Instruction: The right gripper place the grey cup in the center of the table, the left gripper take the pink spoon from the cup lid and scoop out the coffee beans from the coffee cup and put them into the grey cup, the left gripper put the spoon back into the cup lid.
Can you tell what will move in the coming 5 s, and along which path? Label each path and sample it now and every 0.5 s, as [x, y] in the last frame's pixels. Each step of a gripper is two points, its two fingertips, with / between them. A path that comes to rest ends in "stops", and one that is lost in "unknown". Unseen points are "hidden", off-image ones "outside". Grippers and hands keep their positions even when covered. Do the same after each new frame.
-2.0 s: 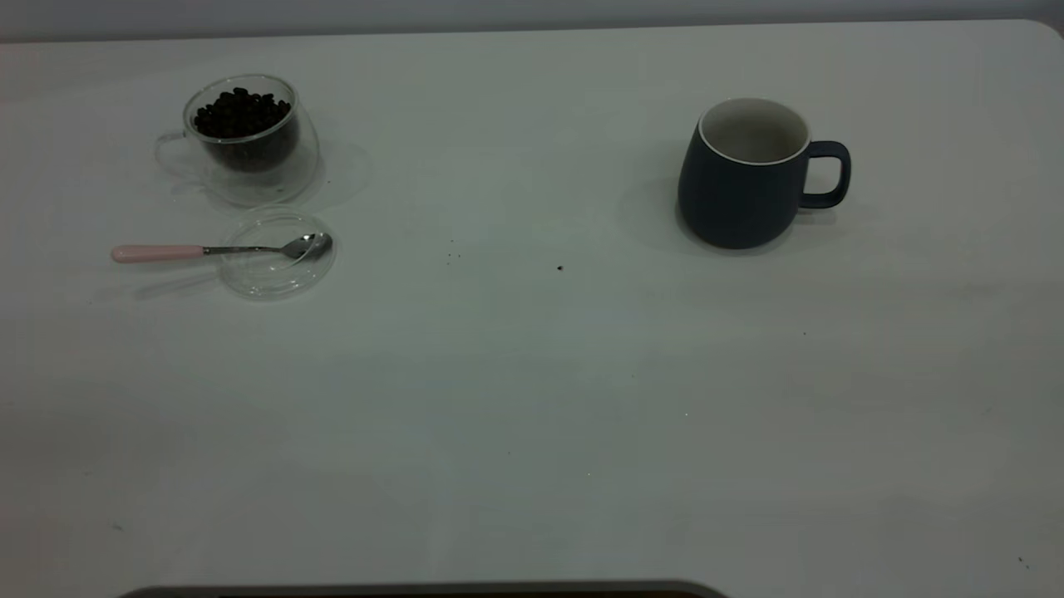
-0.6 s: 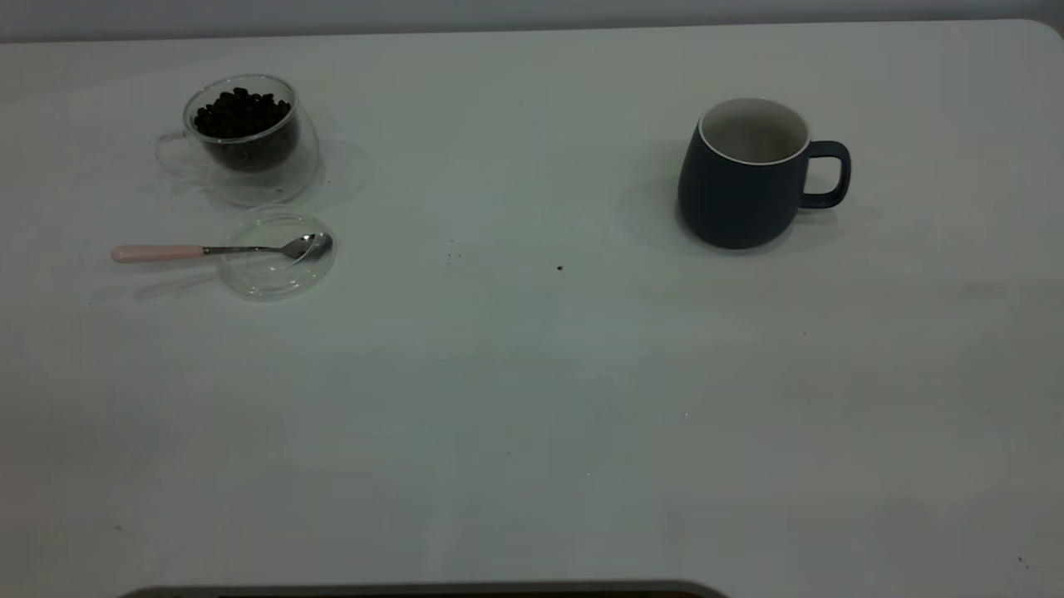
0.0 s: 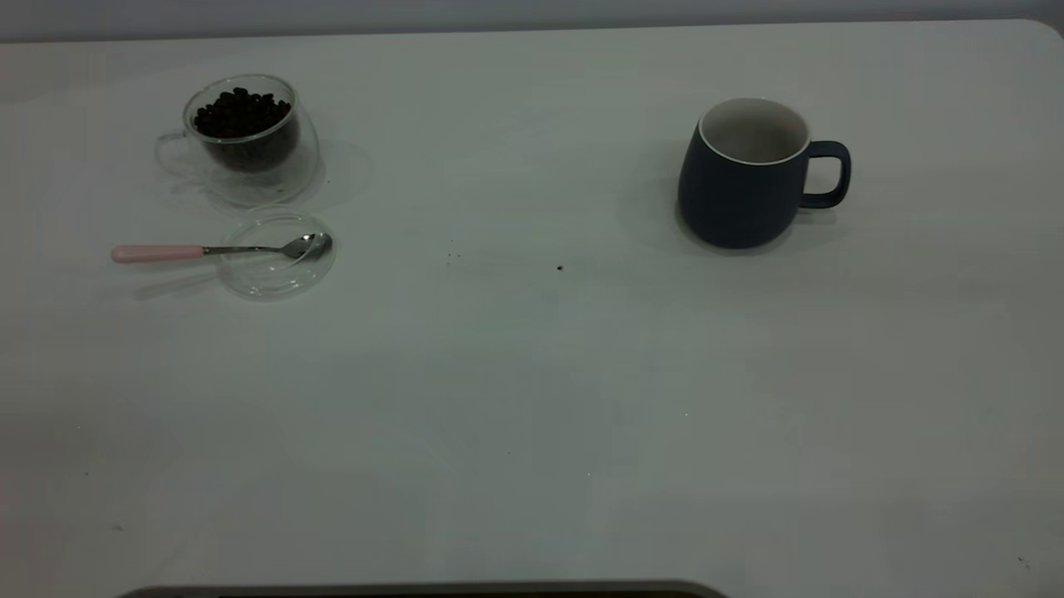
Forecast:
dark grey mug: [753, 173] [753, 173] [753, 173] [753, 173] [739, 173] [649, 176] [587, 181] [539, 186] stops
robot's right gripper: outside outside [1043, 147]/outside [896, 171]/[913, 113] [807, 191]/[819, 133] [696, 195]/[710, 136] [567, 189]/[589, 129] [592, 42]/outside outside outside outside

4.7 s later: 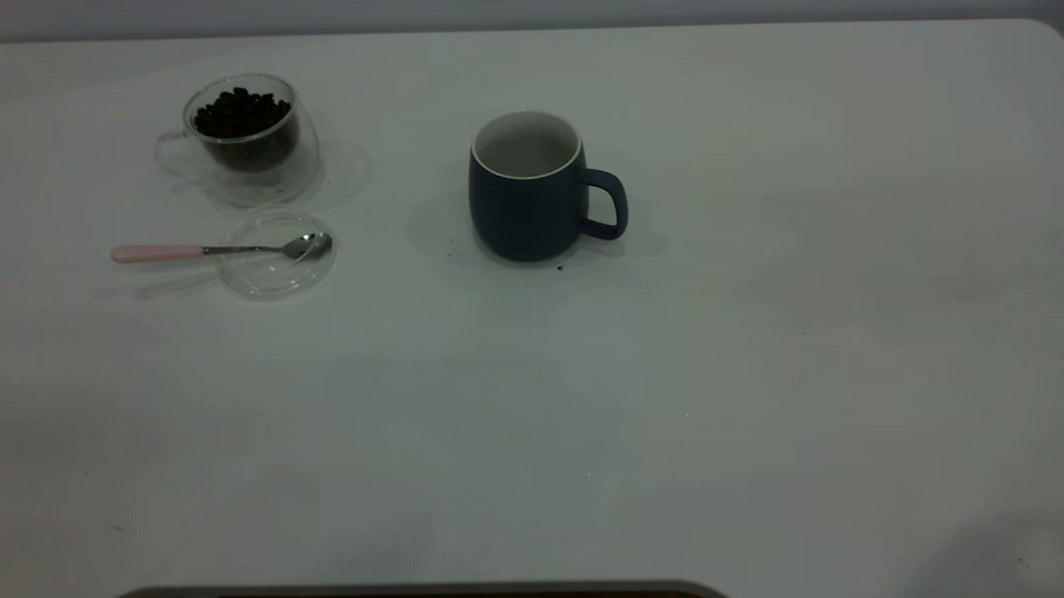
robot's left gripper: outside outside outside outside outside outside outside outside outside outside [3, 249]/[26, 199]

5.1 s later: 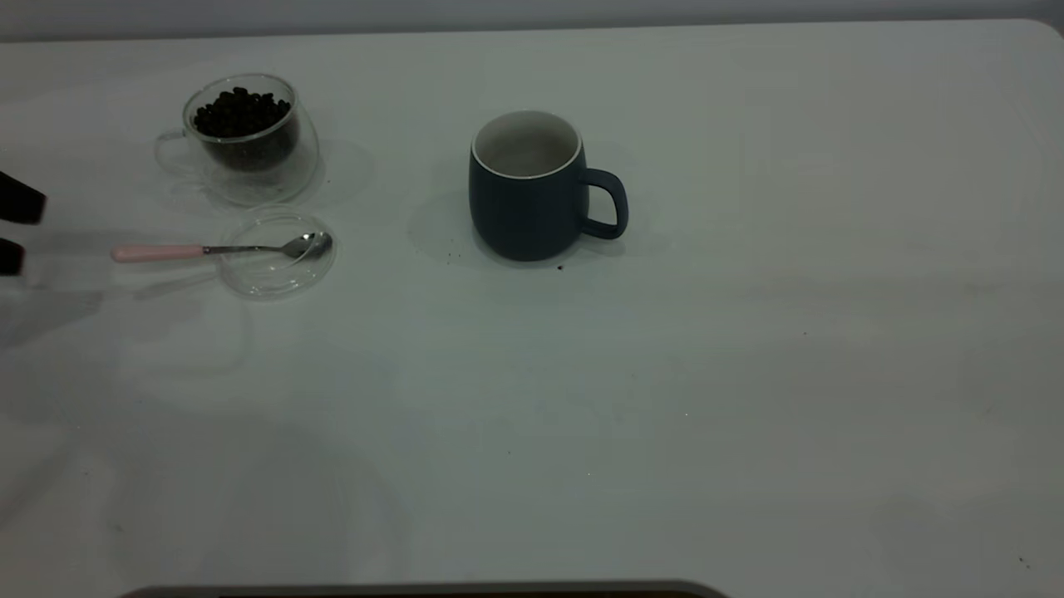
pink-handled spoon: [223, 251] [223, 251] [225, 249] [227, 241] [229, 237] [205, 238] [148, 173] [96, 72] [145, 72] [177, 84] [188, 108]
robot's left gripper: [16, 256]/[38, 206] [115, 263]/[134, 216] [169, 262]/[186, 214] [183, 242]/[193, 201] [185, 228]/[190, 205] [161, 238]/[163, 229] [117, 208]/[118, 199] [29, 55]/[32, 47] [107, 55]/[113, 53] [144, 63]/[150, 64] [155, 95]/[162, 92]

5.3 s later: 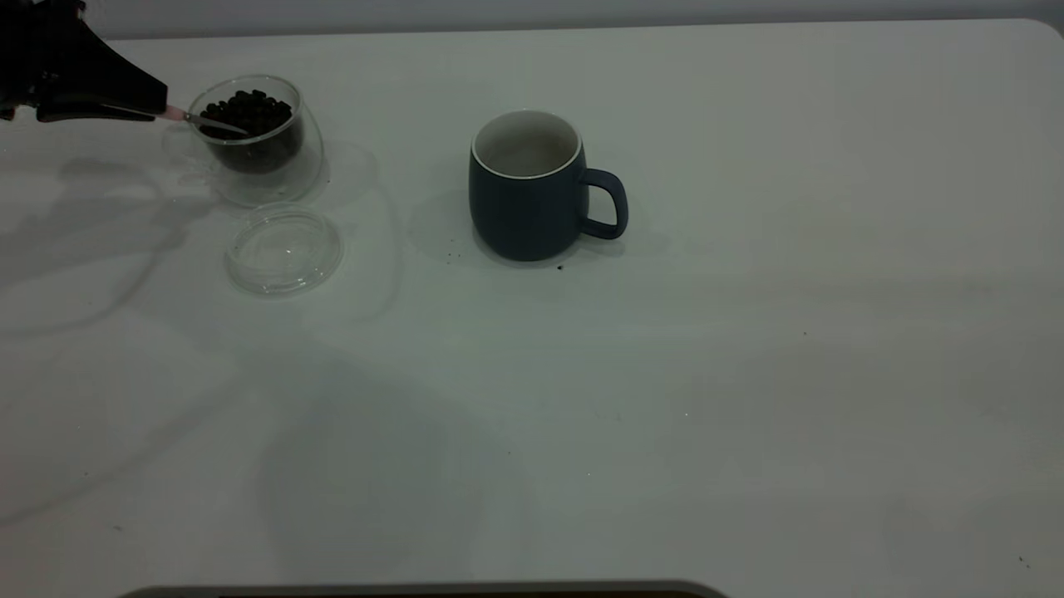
pink-handled spoon: [193, 120] [178, 122] [172, 115] [160, 101] [152, 97] [143, 93] [164, 91] [216, 86] [294, 82] [359, 86] [404, 94]
robot's left gripper: [158, 100]/[164, 95] [130, 115]/[134, 107] [124, 111]/[125, 101] [100, 105]/[99, 95] [95, 101]/[94, 91] [94, 96]/[93, 84] [108, 95]/[107, 83] [167, 87]/[166, 75] [255, 83]/[255, 71] [316, 85]/[317, 73] [359, 92]/[360, 79]

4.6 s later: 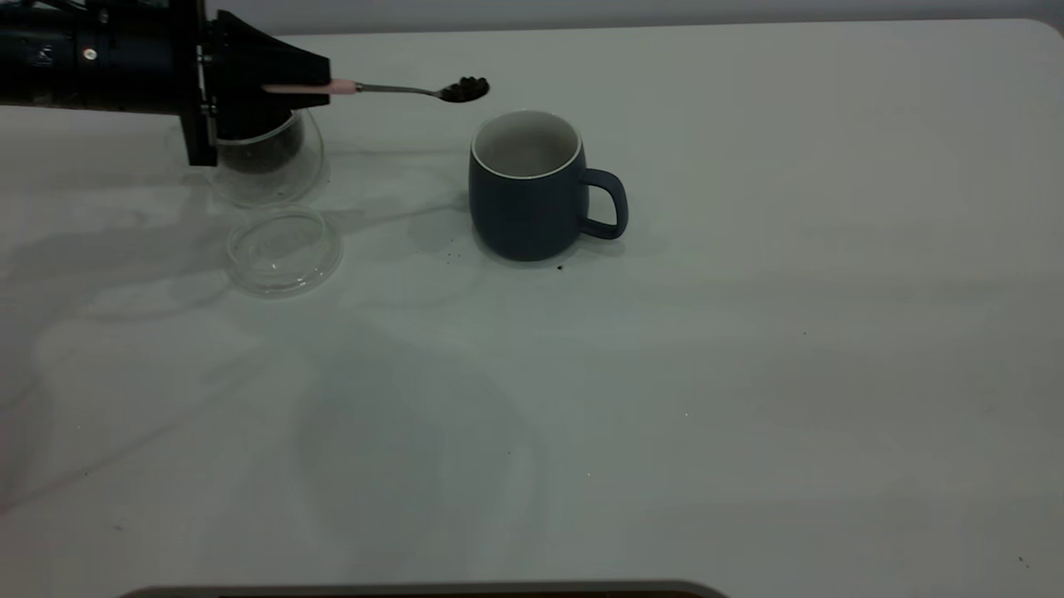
pink-handled spoon: [376, 88] [414, 97] [419, 112] [436, 119] [438, 96] [326, 97] [167, 130] [111, 188] [159, 231] [218, 242] [235, 247]
robot's left gripper: [330, 88]/[331, 75] [371, 94]/[372, 82] [376, 100]/[378, 91] [407, 107]/[411, 105] [412, 102]/[415, 99] [271, 4]/outside [102, 128]/[102, 118] [48, 177]/[49, 167] [95, 232]/[96, 223] [173, 239]/[177, 231] [195, 237]/[200, 227]

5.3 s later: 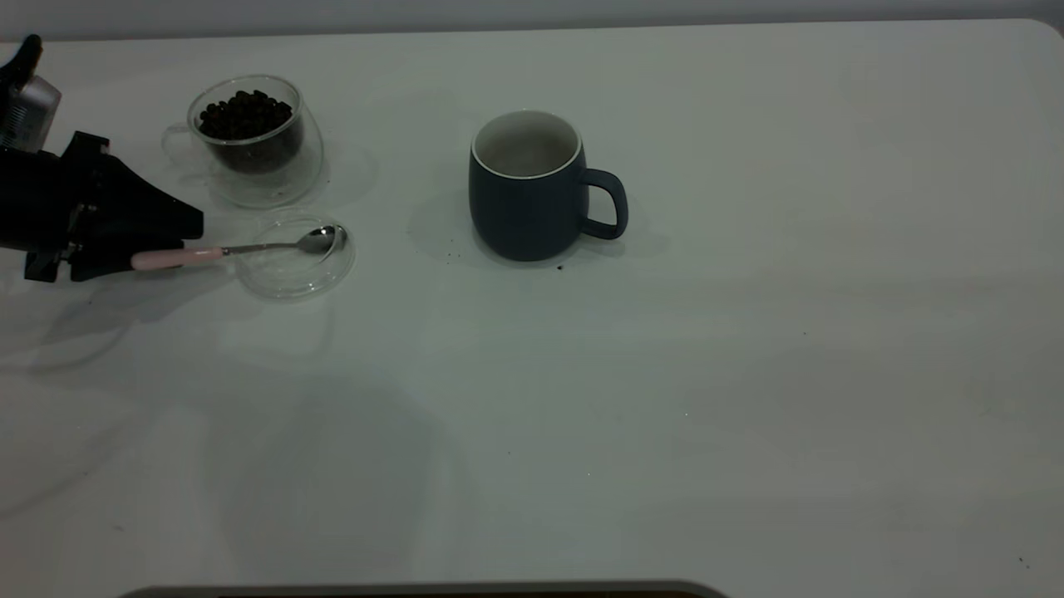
robot's left gripper: [185, 251]/[203, 224] [144, 205]/[173, 178] [116, 37]/[165, 16] outside outside outside outside outside outside outside outside

